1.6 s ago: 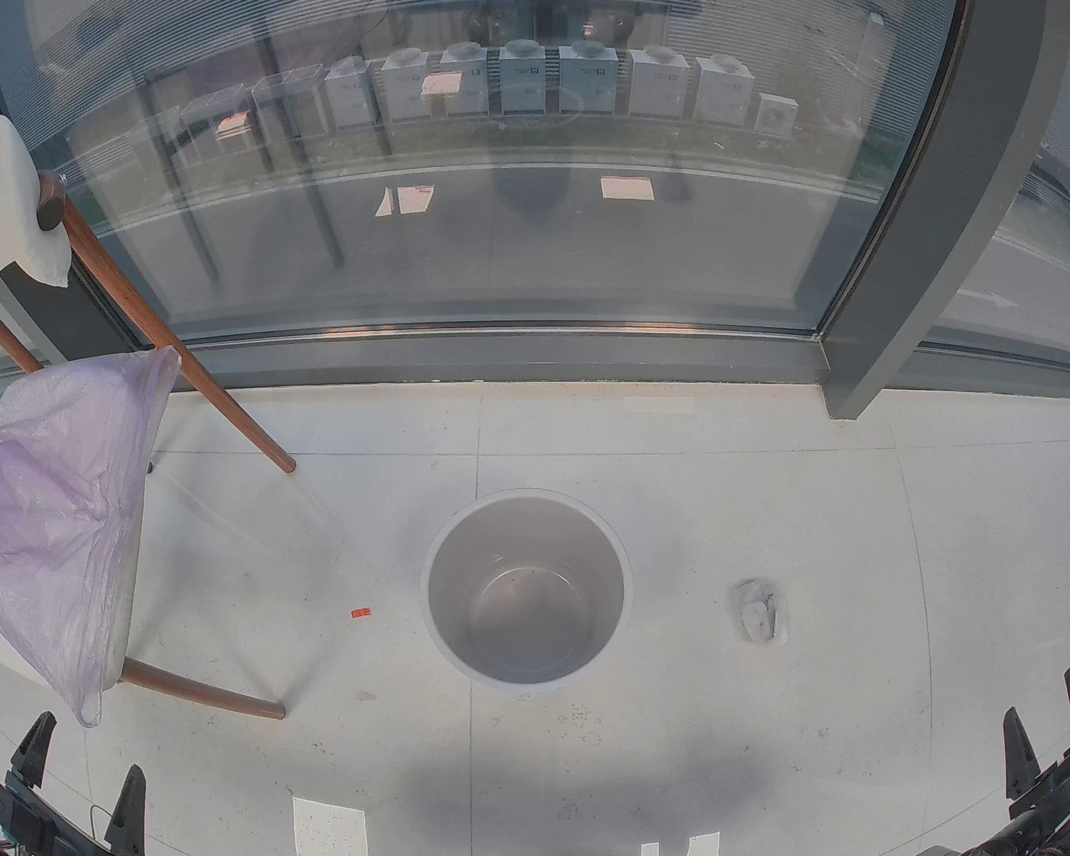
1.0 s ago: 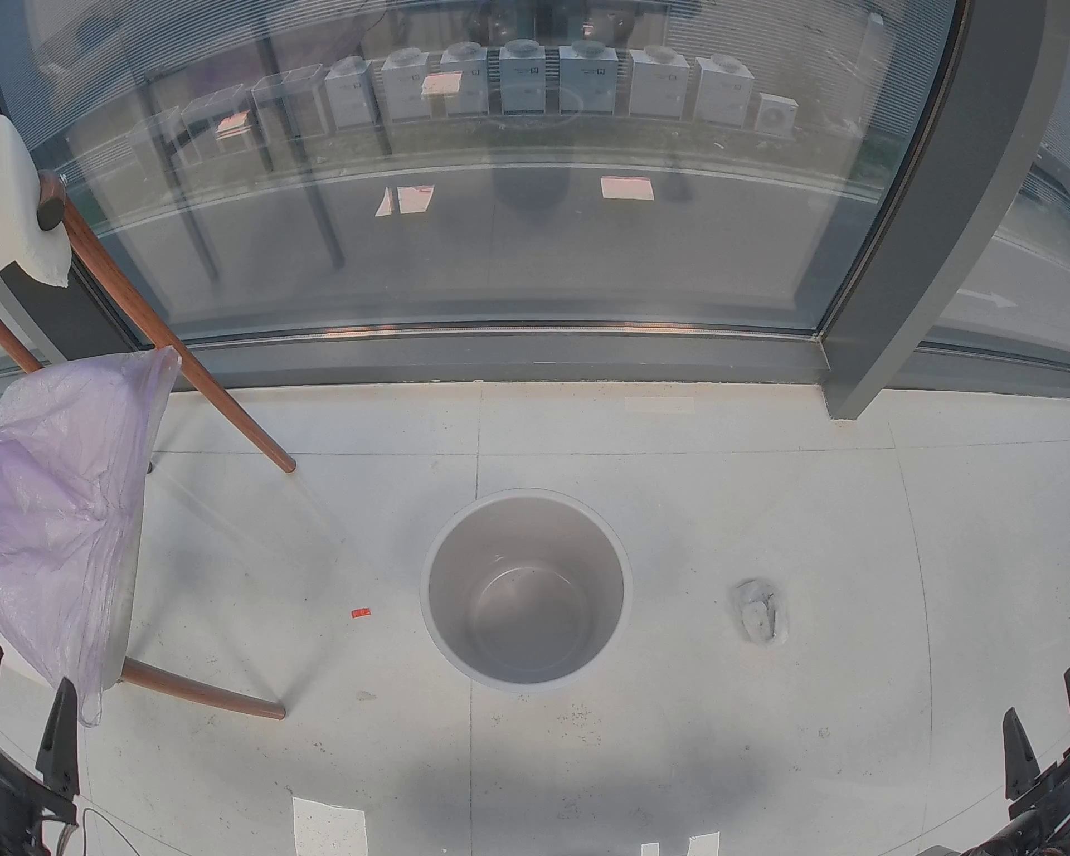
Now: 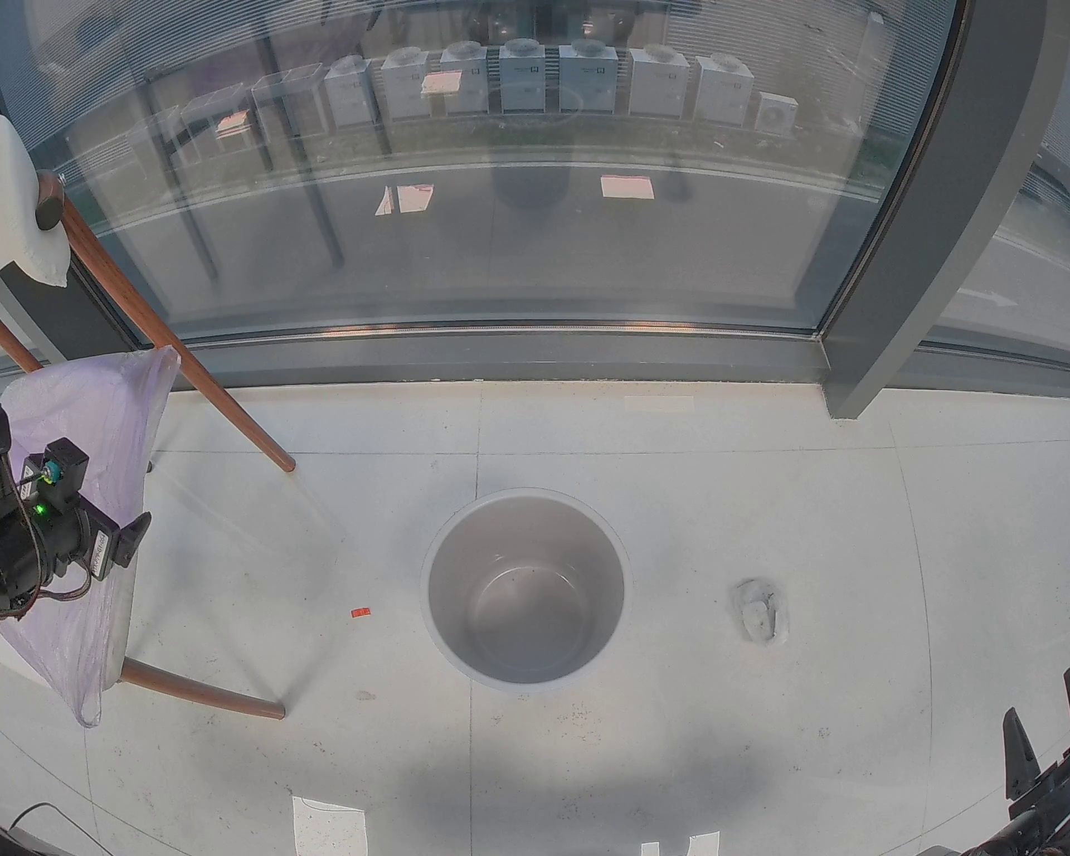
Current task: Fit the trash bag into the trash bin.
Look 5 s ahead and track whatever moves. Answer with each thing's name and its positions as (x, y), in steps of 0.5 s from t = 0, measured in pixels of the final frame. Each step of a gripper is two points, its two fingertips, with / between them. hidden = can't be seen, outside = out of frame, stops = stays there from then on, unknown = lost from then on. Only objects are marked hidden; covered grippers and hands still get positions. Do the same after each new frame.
purple trash bag: (70, 510) (75, 512) (80, 515) (150, 498) (277, 496) (469, 498) (545, 545) (530, 559) (575, 560) (567, 560) (529, 549)
robot's left gripper: (76, 463)/(146, 518) (91, 489)/(159, 543) (127, 504)/(130, 507) (179, 482)/(183, 484) (351, 466)/(355, 469) (560, 478)/(566, 480) (567, 559)/(573, 562) (628, 539)/(635, 540) (652, 549)/(660, 551) (538, 517)/(544, 519) (446, 428)/(451, 431)
robot's right gripper: (1011, 710)/(1066, 676) (1012, 710)/(1066, 676) (1011, 710)/(1066, 676) (1011, 711)/(1066, 677) (1042, 655)/outside (928, 487)/(955, 487) (694, 376)/(773, 421) (711, 316)/(789, 372) (765, 276)/(834, 344) (776, 281)/(844, 348) (767, 316)/(836, 377)

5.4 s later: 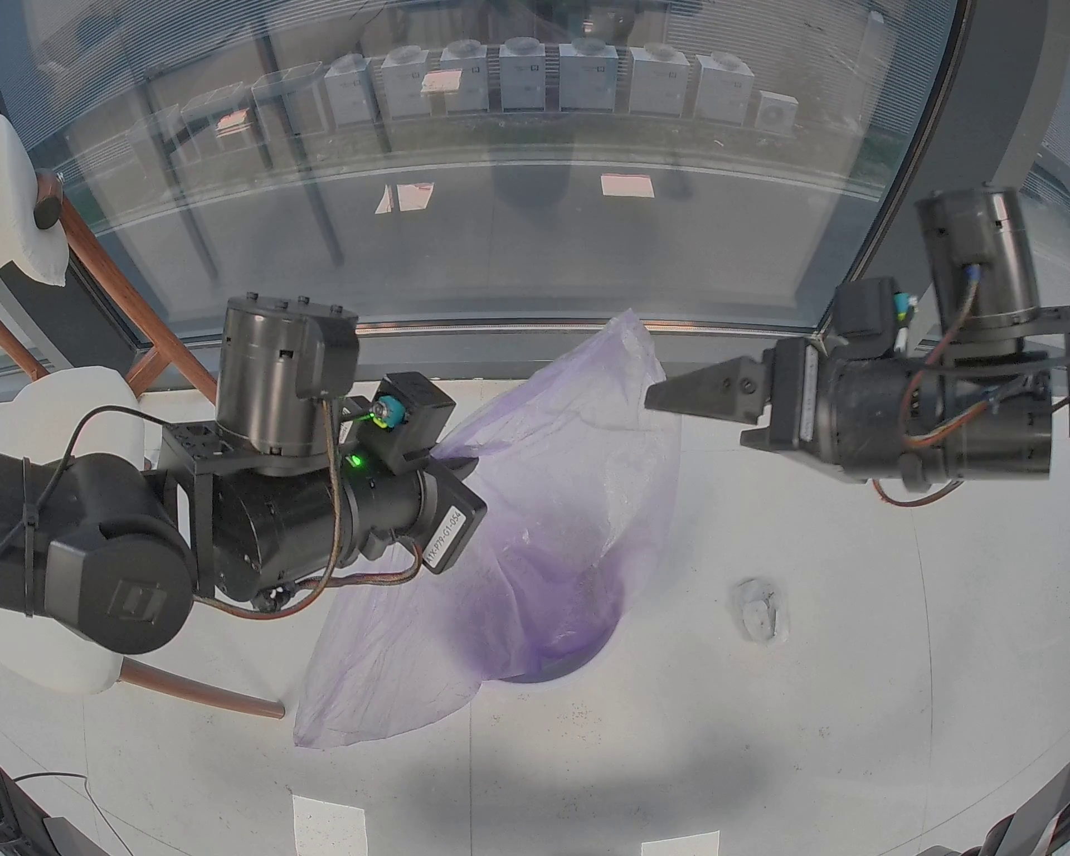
purple trash bag: (507, 555) (508, 562) (498, 558) (493, 556) (495, 564) (501, 582) (516, 585) (521, 586) (515, 599) (495, 571) (470, 552)
robot's left gripper: (467, 460)/(472, 463) (463, 492)/(467, 497) (457, 490)/(462, 494) (457, 489)/(462, 493) (462, 493)/(467, 497) (484, 514)/(489, 518) (460, 498)/(565, 538) (439, 499)/(545, 512) (397, 557)/(495, 591) (423, 537)/(428, 538) (369, 457)/(373, 457)
robot's right gripper: (649, 404)/(743, 441) (549, 409)/(651, 444) (521, 419)/(621, 450) (513, 400)/(614, 434) (540, 450)/(610, 468) (585, 474)/(589, 475) (634, 518)/(639, 518) (648, 532)/(652, 532) (658, 523)/(663, 523) (659, 496)/(663, 496) (627, 475)/(631, 475)

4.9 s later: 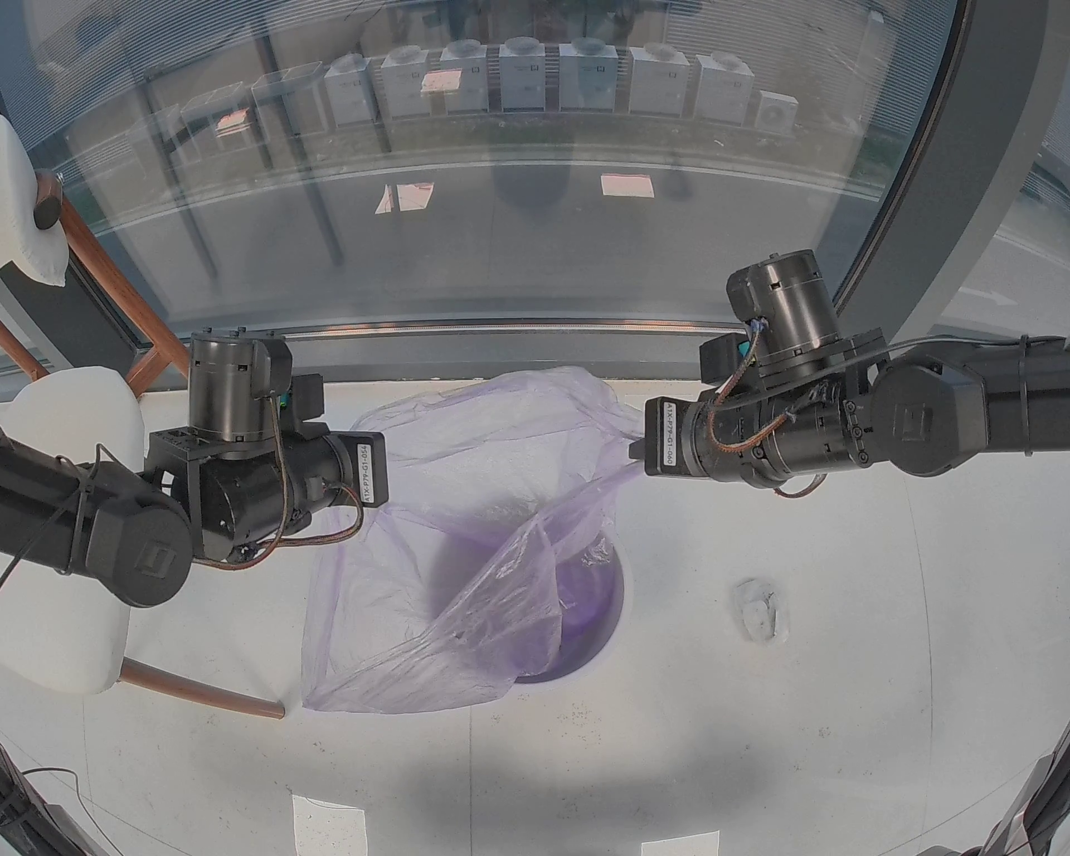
purple trash bag: (468, 547) (478, 567) (504, 576) (519, 542) (524, 548) (521, 552) (518, 553) (521, 553) (524, 554) (551, 581) (548, 584)
robot's left gripper: (371, 449)/(375, 449) (413, 461)/(417, 461) (443, 493)/(446, 493) (417, 444)/(420, 443) (428, 450)/(432, 450) (438, 449)/(442, 449) (440, 443)/(443, 443) (438, 435)/(441, 434) (434, 432)/(438, 431) (402, 454)/(405, 454) (391, 454)/(395, 454)
robot's right gripper: (633, 455)/(638, 455) (639, 530)/(643, 530) (646, 528)/(650, 528) (673, 483)/(681, 484) (623, 443)/(681, 486) (613, 451)/(681, 521) (520, 473)/(592, 540) (548, 603)/(608, 641) (569, 628)/(573, 630) (715, 721)/(720, 721) (669, 708)/(673, 708)

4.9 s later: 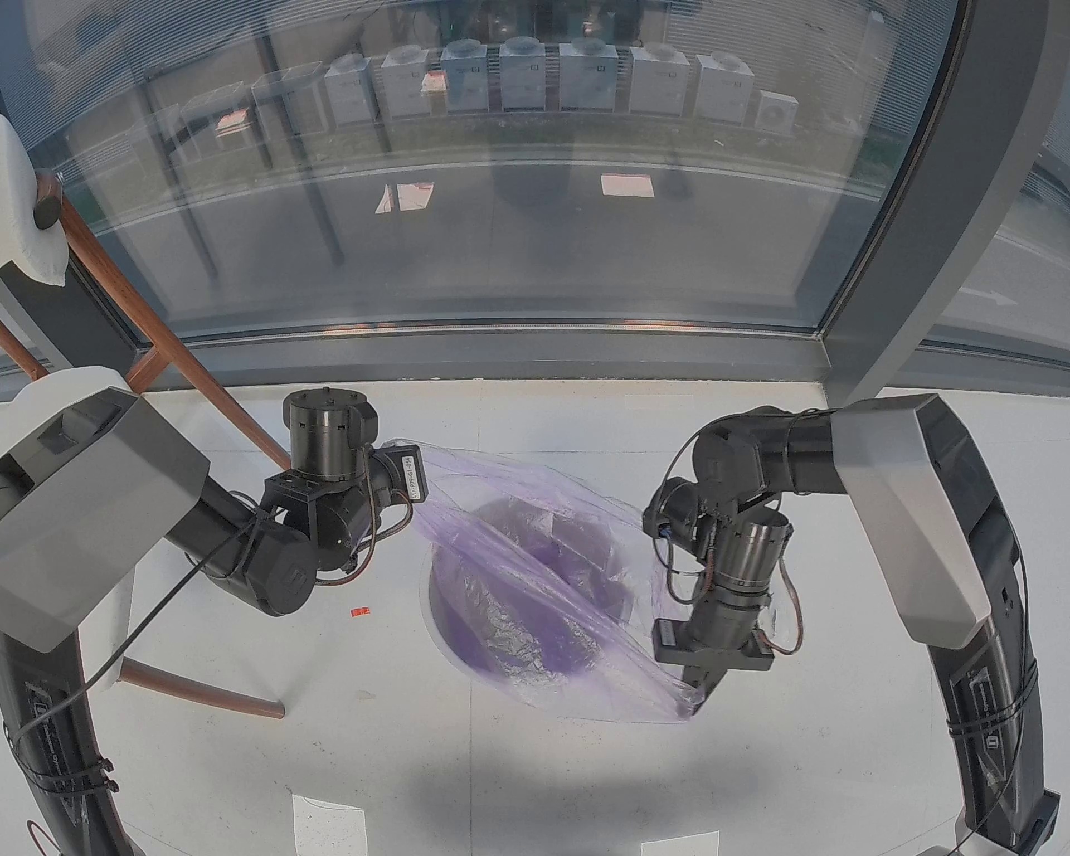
purple trash bag: (550, 585) (538, 578) (528, 570) (529, 566) (530, 568) (533, 568) stops
robot's left gripper: (389, 455)/(393, 454) (390, 450)/(394, 449) (379, 436)/(382, 435) (343, 429)/(420, 407) (313, 461)/(379, 420) (333, 473)/(384, 417) (387, 483)/(426, 399) (496, 573)/(558, 503) (506, 610)/(572, 549) (528, 585)/(566, 550) (492, 569)/(495, 566)
robot's right gripper: (685, 712)/(690, 712) (618, 692)/(622, 692) (619, 733)/(722, 719) (632, 701)/(738, 692) (629, 690)/(737, 689) (628, 693)/(737, 691) (636, 683)/(745, 681) (643, 673)/(752, 671) (645, 668)/(754, 669) (643, 672)/(751, 672) (658, 649)/(761, 652)

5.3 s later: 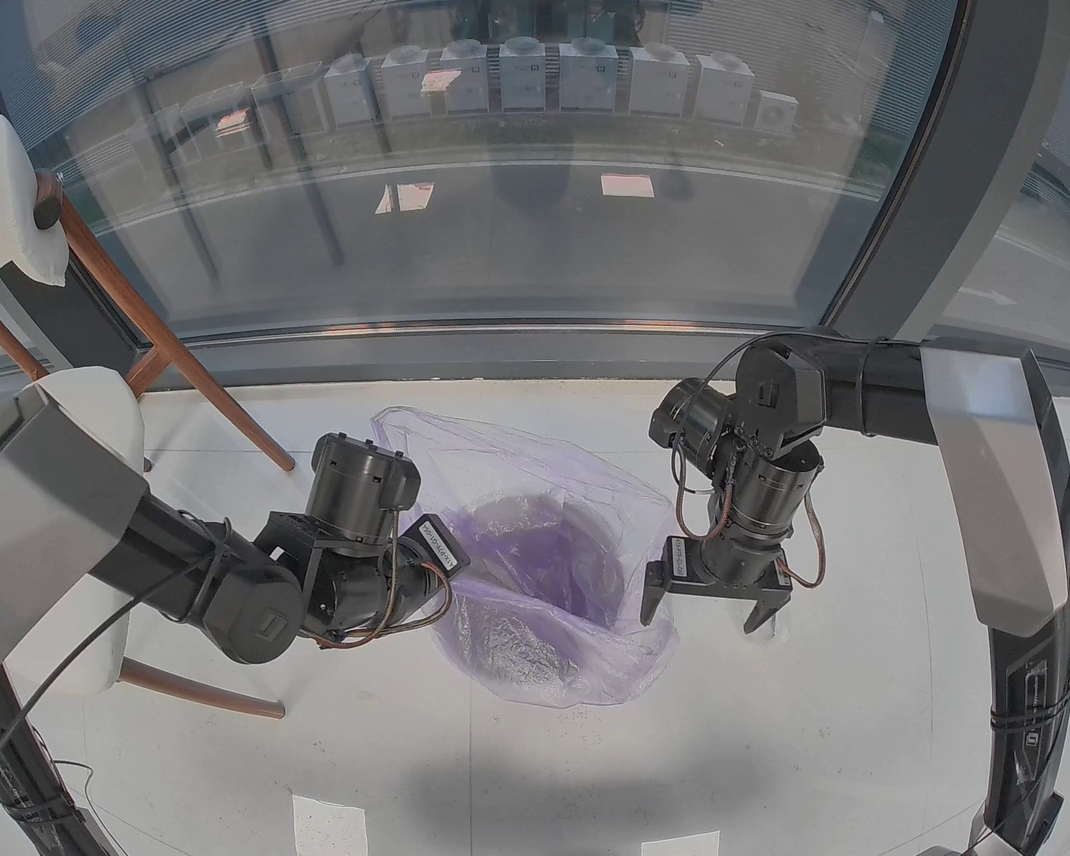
purple trash bag: (535, 558) (524, 575) (517, 583) (518, 590) (529, 612) (543, 649) (540, 630) (535, 606) (534, 602) (528, 596) (519, 590)
robot's left gripper: (448, 574)/(451, 571) (424, 639)/(428, 638) (415, 620)/(419, 618) (427, 700)/(431, 700) (439, 737)/(444, 737) (425, 748)/(429, 749) (404, 687)/(408, 687) (378, 659)/(382, 658) (384, 641)/(388, 640) (381, 630)/(385, 630) (372, 636)/(376, 635)
robot's right gripper: (649, 622)/(745, 627) (605, 587)/(691, 602) (620, 562)/(697, 580) (636, 572)/(711, 602) (645, 605)/(723, 635) (655, 664)/(735, 687) (644, 648)/(716, 673) (658, 631)/(729, 661) (627, 625)/(706, 669) (601, 551)/(666, 596) (592, 494)/(653, 541)

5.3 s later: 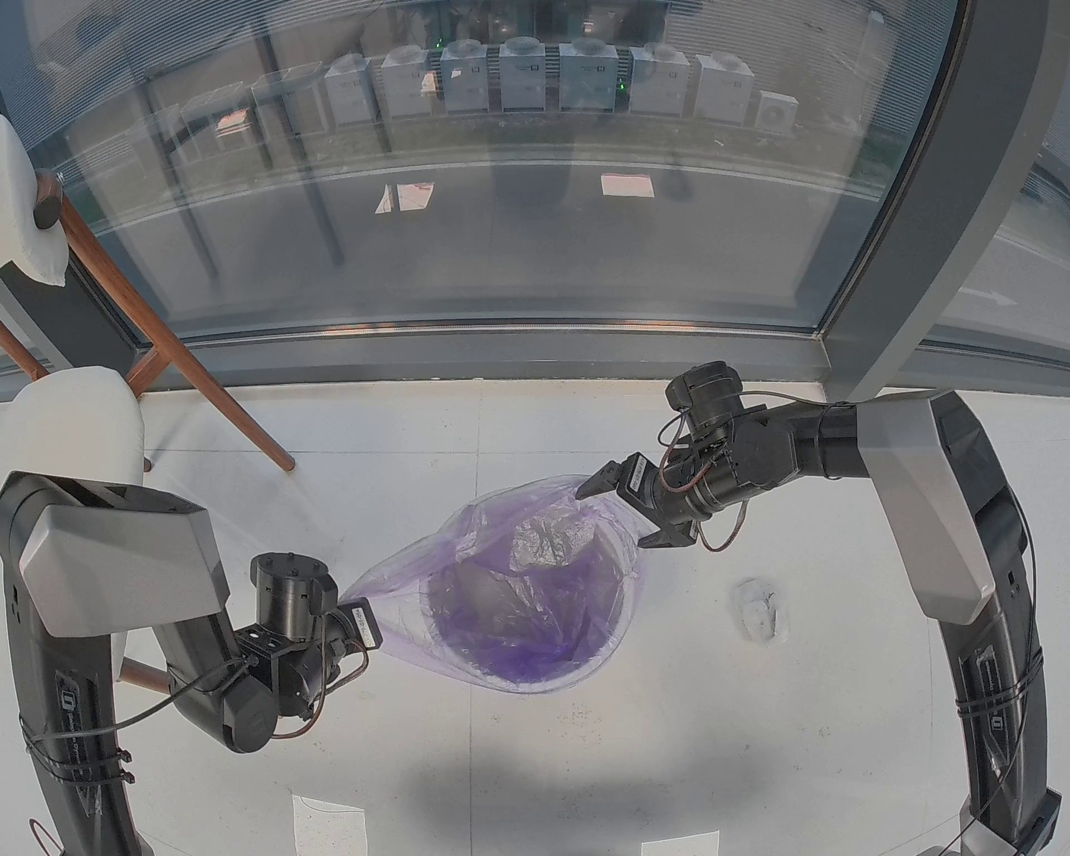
robot's left gripper: (346, 609)/(349, 608) (358, 588)/(362, 587) (353, 601)/(356, 601) (354, 580)/(358, 579) (366, 576)/(369, 574) (349, 583)/(403, 544) (352, 567)/(408, 527) (375, 551)/(438, 510) (408, 549)/(478, 521) (391, 501)/(456, 469) (401, 539)/(463, 511)
robot's right gripper: (580, 499)/(639, 543) (576, 507)/(635, 545) (579, 480)/(634, 526) (565, 468)/(621, 516) (570, 473)/(629, 517) (571, 475)/(630, 518) (568, 476)/(627, 519) (567, 477)/(627, 519) (565, 480)/(627, 522) (565, 481)/(626, 522) (572, 473)/(633, 514)

